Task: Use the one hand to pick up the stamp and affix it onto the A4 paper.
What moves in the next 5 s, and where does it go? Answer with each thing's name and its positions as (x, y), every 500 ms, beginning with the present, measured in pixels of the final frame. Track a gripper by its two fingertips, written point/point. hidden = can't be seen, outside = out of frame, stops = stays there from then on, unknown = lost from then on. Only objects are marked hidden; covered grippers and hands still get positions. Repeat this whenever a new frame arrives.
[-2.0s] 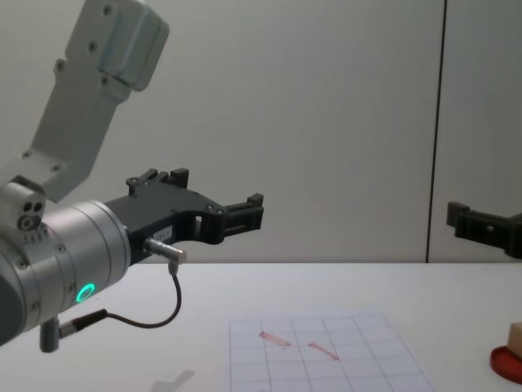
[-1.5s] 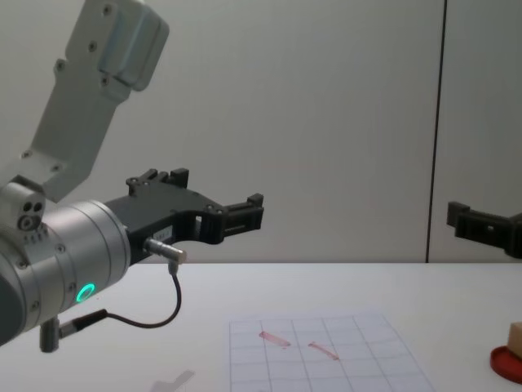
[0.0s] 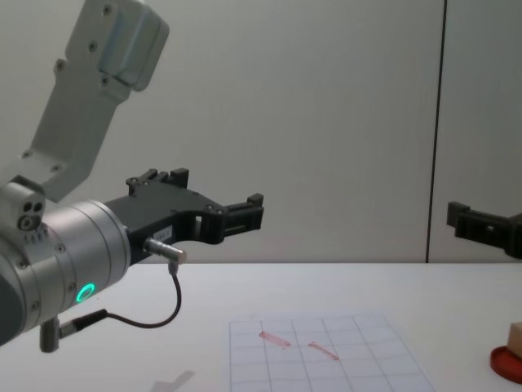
robot's right gripper: (449, 212)/(520, 199) (459, 225)/outside (503, 263)/outside (510, 272)/outside (511, 291)/outside (508, 303)/outside (497, 317)/outside (489, 331)/outside (491, 338)/outside (507, 341)/outside (510, 342)/outside

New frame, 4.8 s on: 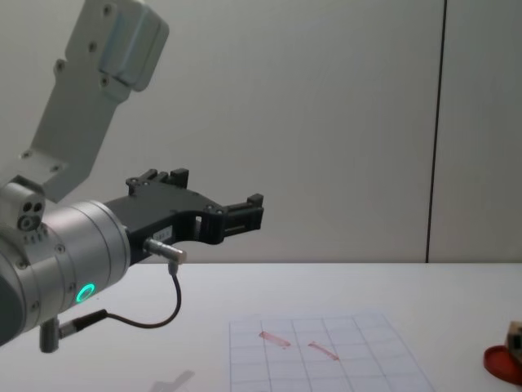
wooden stamp: (519, 343) (519, 344) (515, 350) (511, 352) (509, 343) (507, 333) (470, 294) (426, 254) (397, 247) (390, 252) (384, 261)
robot's right gripper: (511, 342)/outside (510, 343)/outside (501, 347)/(517, 348) (495, 352)/(510, 351) (501, 363)/(516, 363) (497, 344)/(512, 343) (459, 282)/(473, 281) (410, 250)/(422, 249) (381, 245)/(392, 244) (377, 253)/(388, 249) (371, 265)/(381, 260)

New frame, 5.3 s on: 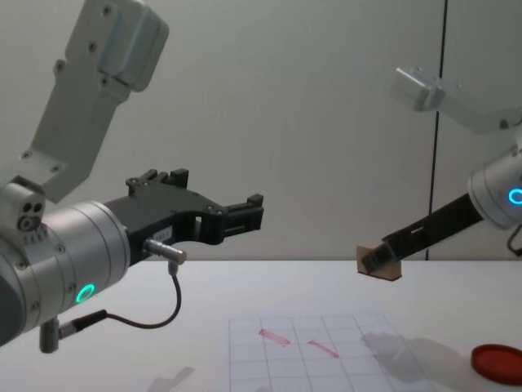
wooden stamp: (379, 263) (374, 272) (367, 286) (359, 290) (361, 307) (365, 318) (365, 324) (365, 331) (365, 338) (363, 342) (362, 345)
robot's right gripper: (366, 265)/(375, 261) (361, 275)/(370, 271) (354, 291)/(363, 286) (345, 295)/(354, 289) (349, 314)/(358, 308) (352, 322)/(361, 317) (352, 327)/(361, 321) (352, 336)/(361, 330) (352, 344)/(361, 339) (351, 349)/(361, 343) (350, 353)/(360, 347)

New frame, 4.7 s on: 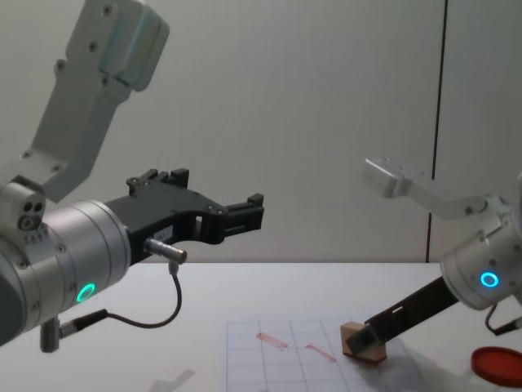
wooden stamp: (363, 343) (362, 347) (361, 350) (359, 334) (359, 281) (378, 246) (438, 249) (496, 261) (520, 278) (520, 300) (517, 319)
robot's right gripper: (351, 350)/(360, 345) (349, 355)/(359, 349) (349, 359)/(359, 353) (347, 345)/(357, 340) (345, 283)/(355, 279) (362, 245)/(372, 242) (422, 247)/(433, 245) (494, 263)/(507, 261) outside outside (513, 322)/outside

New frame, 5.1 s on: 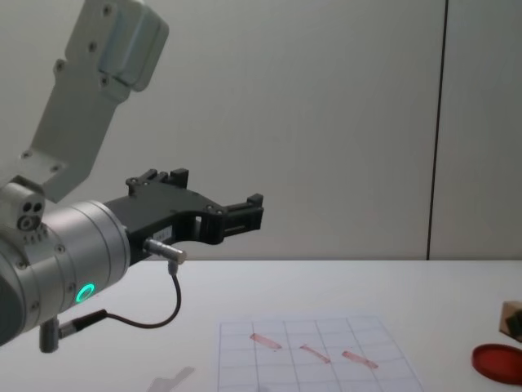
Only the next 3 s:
wooden stamp: (515, 323) (511, 333) (509, 343) (508, 349) stops
robot's right gripper: (510, 326)/outside (500, 336)/(512, 333) (486, 341)/(514, 336) (471, 339)/(520, 329) (444, 289)/(496, 280) (417, 215)/(469, 208) (408, 185)/(461, 180)

